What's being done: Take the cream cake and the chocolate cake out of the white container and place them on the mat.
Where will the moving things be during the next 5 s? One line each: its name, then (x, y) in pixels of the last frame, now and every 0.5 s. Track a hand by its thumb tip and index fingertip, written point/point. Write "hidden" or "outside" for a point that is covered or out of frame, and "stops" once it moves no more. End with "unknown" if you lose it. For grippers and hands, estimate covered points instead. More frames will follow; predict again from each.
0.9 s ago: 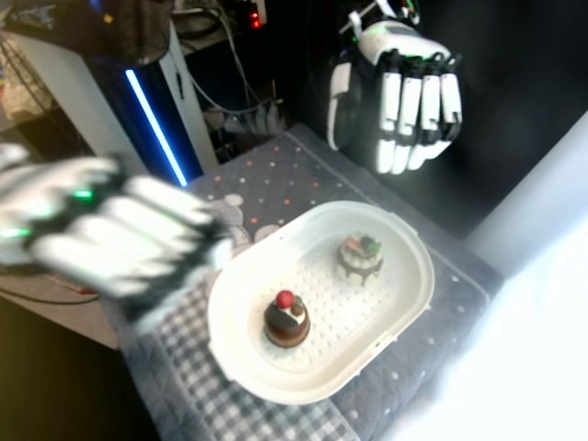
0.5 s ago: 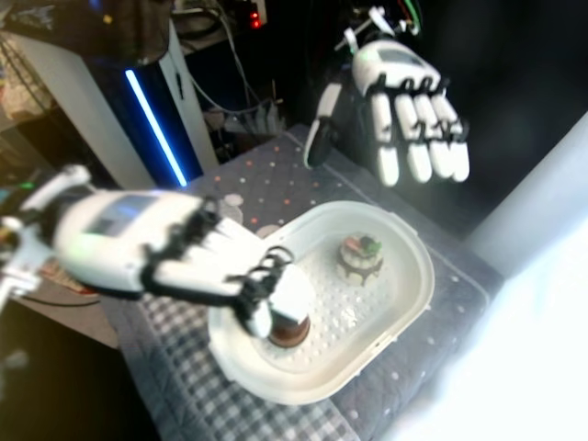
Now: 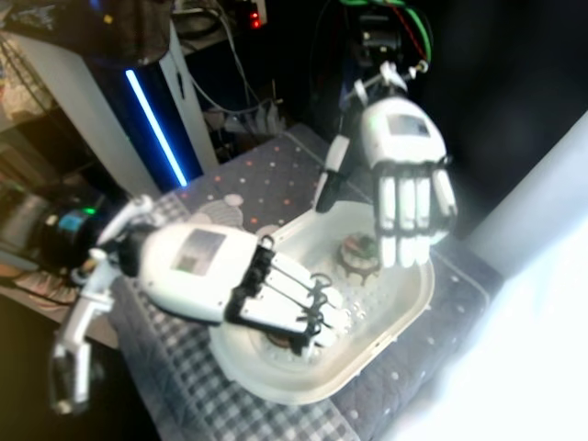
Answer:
chocolate cake with red berry: (287, 321) (287, 321) (287, 321) hidden hidden (256, 266) (227, 230) (205, 210) (198, 209) (210, 204) (212, 208)
cream cake with fruit topping: (359, 259) (359, 259) (360, 259) (365, 255) (356, 228) (342, 201) (312, 171) (285, 160) (275, 168) (280, 174) (280, 174)
left robot hand: (265, 274)/(337, 300) (274, 289)/(338, 312) (278, 300)/(323, 319) (278, 305)/(306, 319) (260, 277)/(292, 286) (240, 248)/(275, 253) (213, 213)/(246, 217) (192, 196)/(221, 199) (184, 197)/(210, 203) (187, 184)/(225, 204) (169, 178)/(211, 198)
right robot hand: (321, 208)/(388, 264) (319, 223)/(369, 283) (343, 239)/(367, 290) (350, 253)/(376, 275) (341, 224)/(368, 239) (328, 194)/(354, 205) (298, 164)/(312, 175) (273, 154)/(285, 166) (264, 165)/(278, 177) (249, 149)/(283, 198) (286, 126)/(319, 165)

